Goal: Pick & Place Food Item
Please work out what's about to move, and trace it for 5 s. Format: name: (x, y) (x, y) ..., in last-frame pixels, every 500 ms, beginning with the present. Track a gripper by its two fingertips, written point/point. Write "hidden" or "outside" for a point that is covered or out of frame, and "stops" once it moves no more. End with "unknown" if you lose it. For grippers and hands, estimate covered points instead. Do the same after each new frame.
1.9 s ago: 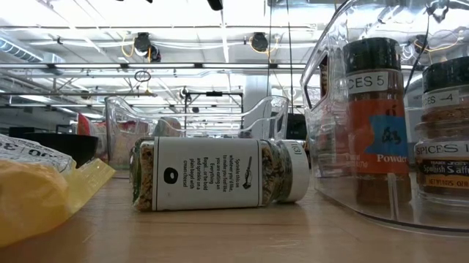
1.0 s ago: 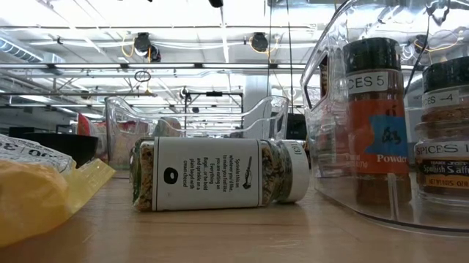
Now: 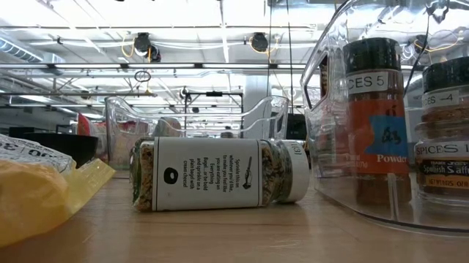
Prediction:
robot's left gripper: outside outside outside outside outside outside outside outside (190, 13)/(191, 11) (186, 13)/(186, 10) (184, 16)/(185, 12)
robot's right gripper: outside outside outside outside outside outside outside outside outside (211, 22)/(217, 23) (213, 22)/(214, 22)

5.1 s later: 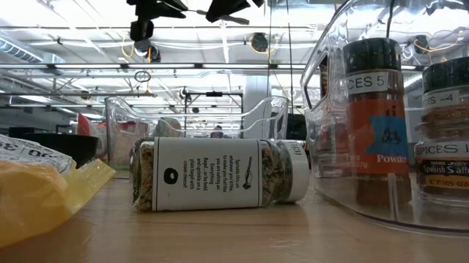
gray-handled whisk: (191, 11) (202, 1) hidden hidden (176, 75) hidden hidden hidden hidden hidden hidden
robot's left gripper: (184, 17)/(185, 11) outside outside outside outside outside outside outside outside outside outside
robot's right gripper: (212, 21)/(213, 21) (216, 1)/(216, 2) outside (195, 21)/(195, 22) (189, 90)/(189, 90) (197, 134)/(198, 135) (211, 160)/(212, 161) (204, 163)/(207, 164) (191, 133)/(200, 138) (164, 35)/(172, 48) outside

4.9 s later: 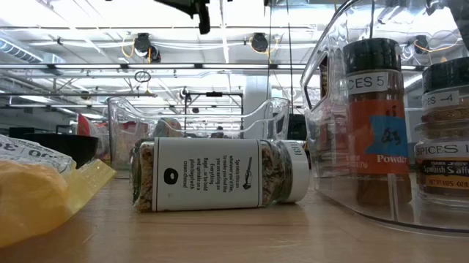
robot's right gripper: outside outside outside (196, 1)/(201, 17) outside/(193, 3) outside outside outside outside stops

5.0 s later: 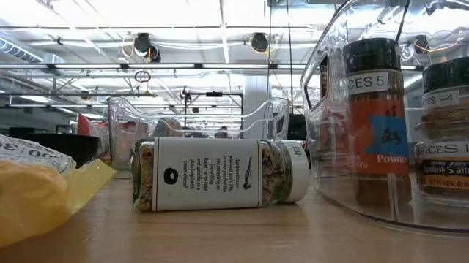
robot's right gripper: outside outside outside outside outside outside outside outside outside outside (221, 47)/(221, 47)

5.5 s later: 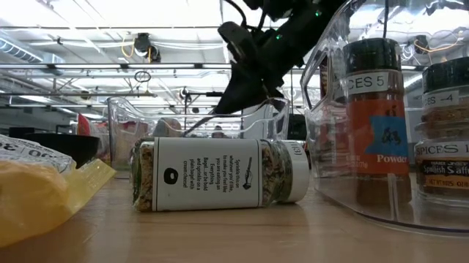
gray serving utensil: (205, 120) (215, 125) (226, 131) (236, 137) stops
robot's right gripper: (218, 107)/(218, 107) (224, 119)/(225, 119) (221, 117)/(227, 123) (213, 72)/(221, 84) (252, 1)/(257, 14) outside/(286, 13) outside outside outside outside outside

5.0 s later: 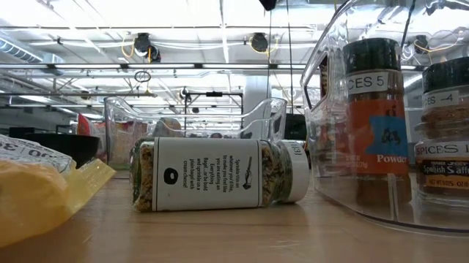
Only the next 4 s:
yellow food bag with white label: (33, 188) (33, 188) (33, 188) (33, 188) (33, 188) (33, 188) (33, 188) (23, 189) (20, 169)
robot's left gripper: outside outside outside outside outside (57, 147)/(39, 111) (84, 171)/(74, 144) (38, 211)/(24, 177) (15, 206)/(14, 204)
robot's right gripper: outside outside/(223, 1) outside/(226, 14) (225, 20)/(232, 35) (229, 22)/(235, 38) outside/(242, 16) outside outside outside

